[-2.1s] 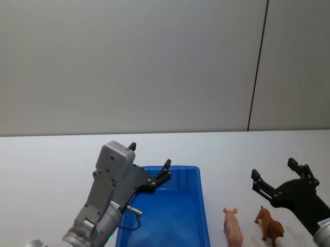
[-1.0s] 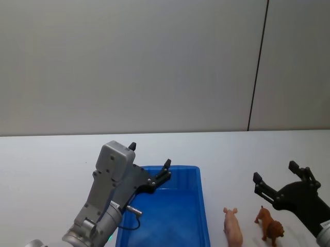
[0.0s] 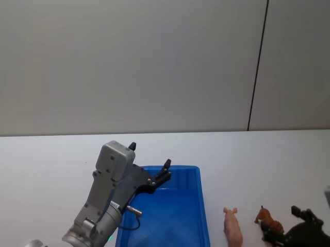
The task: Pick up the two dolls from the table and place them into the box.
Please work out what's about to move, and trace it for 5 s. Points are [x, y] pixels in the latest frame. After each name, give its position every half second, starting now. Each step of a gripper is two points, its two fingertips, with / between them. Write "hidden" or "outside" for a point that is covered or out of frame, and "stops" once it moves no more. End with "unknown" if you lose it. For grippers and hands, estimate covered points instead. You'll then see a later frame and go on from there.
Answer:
brown toy lion: [270, 226] [270, 226] [265, 207] [260, 188] [230, 157] [181, 200] [151, 226] stops
right gripper: [262, 223]/[293, 208] [259, 231]/[282, 220] [256, 214]/[276, 204] [254, 197]/[270, 189] [224, 166]/[240, 156] [192, 177]/[211, 163] [180, 188]/[201, 171] [197, 199]/[221, 180] [215, 209]/[241, 189] [223, 218]/[246, 201] [228, 227]/[246, 214]

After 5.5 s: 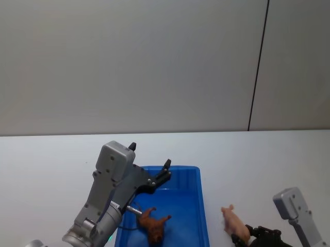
pink toy pig: [235, 225] [225, 202] [216, 178] [192, 182] [159, 204] stops
left gripper: [134, 143]/[169, 160] [134, 143]/[169, 160] [134, 143]/[169, 160] [134, 143]/[169, 160] [134, 143]/[169, 160] [132, 144]/[167, 161] [121, 151]/[157, 168] [105, 167]/[141, 183] [81, 197]/[116, 211] [68, 219]/[102, 230] [72, 228]/[106, 239]
right gripper: [234, 236]/[247, 227] [224, 213]/[237, 204] [214, 190]/[228, 181] [197, 186]/[214, 174] [174, 195]/[199, 177] [192, 196]/[216, 177] [202, 198]/[227, 180] [209, 200]/[235, 182] stops

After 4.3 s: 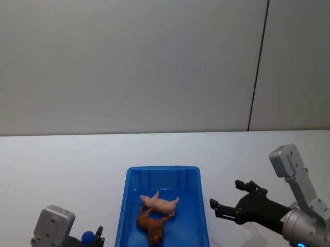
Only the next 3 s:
blue toy figure: [89, 243] [89, 243] [89, 243] [86, 236] [90, 211] [126, 184] [144, 195]
left gripper: [66, 215]/[101, 227] [70, 225]/[104, 235] [75, 233]/[105, 243] [77, 228]/[100, 236] [83, 204]/[102, 211] [117, 165]/[140, 179] [146, 141]/[176, 162]

